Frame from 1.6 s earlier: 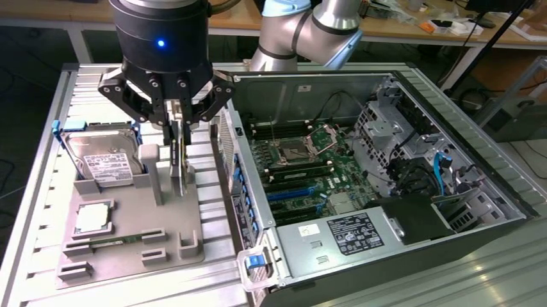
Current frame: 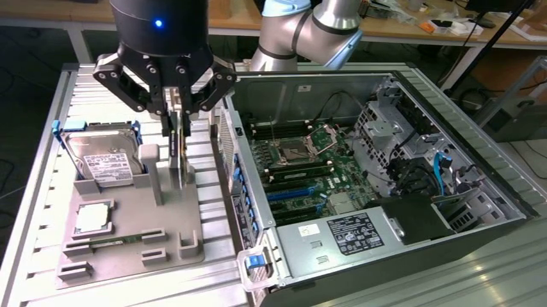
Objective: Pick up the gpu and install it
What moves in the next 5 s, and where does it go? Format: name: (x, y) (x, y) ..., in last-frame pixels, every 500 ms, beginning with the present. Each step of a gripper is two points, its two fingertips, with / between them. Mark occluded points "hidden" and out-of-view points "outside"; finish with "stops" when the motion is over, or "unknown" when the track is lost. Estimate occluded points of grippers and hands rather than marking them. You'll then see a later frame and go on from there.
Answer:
graphics card: (177, 141) (177, 140) (177, 138) (177, 137) (186, 137) (194, 136) (203, 135) (211, 135) (215, 134) (219, 134) (222, 134)
gripper: (184, 129)/(169, 129) (184, 126)/(169, 127) (184, 126)/(169, 126) (185, 126)/(170, 126) (192, 125)/(177, 126) (200, 125)/(185, 125) (211, 124)/(197, 124) (216, 123)/(202, 124) (221, 123)/(207, 123) (224, 123)/(210, 123) (226, 123)/(212, 123)

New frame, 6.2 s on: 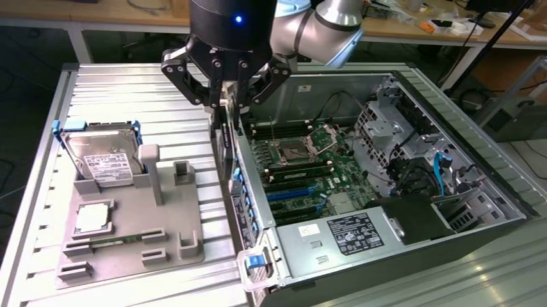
graphics card: (228, 133) (230, 133) (232, 133) (235, 133) (238, 133) (241, 132) (244, 132) (246, 132) (248, 132) stops
gripper: (231, 122)/(218, 123) (233, 122)/(220, 122) (235, 122)/(222, 122) (238, 122)/(225, 122) (241, 122)/(228, 122) (244, 121)/(231, 122) (247, 121)/(234, 121) (249, 121)/(236, 121) (251, 121)/(238, 121) stops

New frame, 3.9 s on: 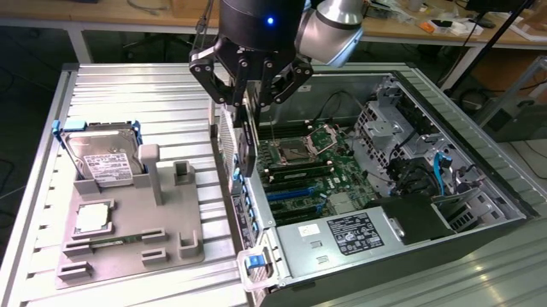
graphics card: (248, 132) (250, 132) (252, 131) (254, 131) (256, 131) (258, 131) (260, 131) (265, 131) (271, 130) (276, 130) (282, 130)
gripper: (251, 121)/(238, 121) (253, 121)/(240, 121) (255, 121)/(242, 121) (256, 121)/(244, 121) (258, 120)/(245, 121) (259, 120)/(247, 121) (261, 120)/(249, 120) (265, 120)/(252, 120) (272, 119)/(260, 120) (278, 119)/(266, 119) (283, 119)/(271, 119)

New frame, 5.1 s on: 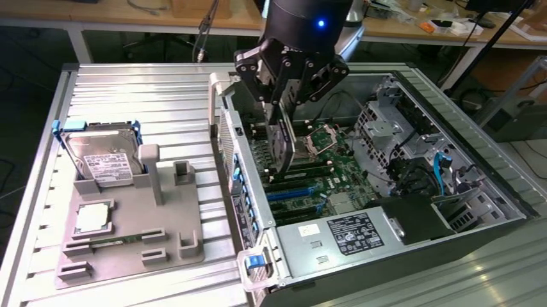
graphics card: (283, 130) (287, 129) (290, 128) (293, 128) (296, 127) (298, 127) (300, 126) (303, 126) (306, 126) (311, 125) (319, 125)
gripper: (284, 119)/(272, 119) (288, 118)/(276, 118) (292, 118)/(280, 118) (295, 118)/(283, 118) (298, 118)/(286, 118) (300, 117)/(289, 118) (302, 117)/(291, 117) (304, 117)/(293, 117) (307, 117)/(296, 117) (313, 117)/(301, 117) (320, 116)/(309, 116)

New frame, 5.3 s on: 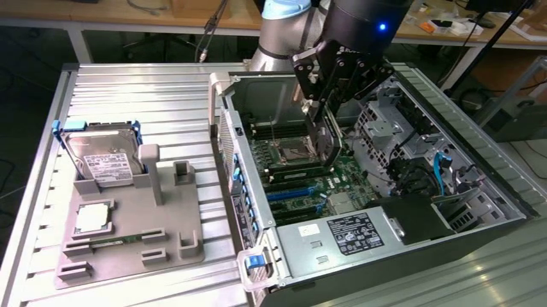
graphics card: (323, 125) (328, 124) (330, 124) (332, 123) (334, 123) (337, 122) stops
gripper: (325, 116)/(314, 116) (332, 115)/(321, 115) (334, 115)/(323, 115) (337, 115)/(326, 115) (340, 115)/(329, 115) (345, 114)/(334, 114) stops

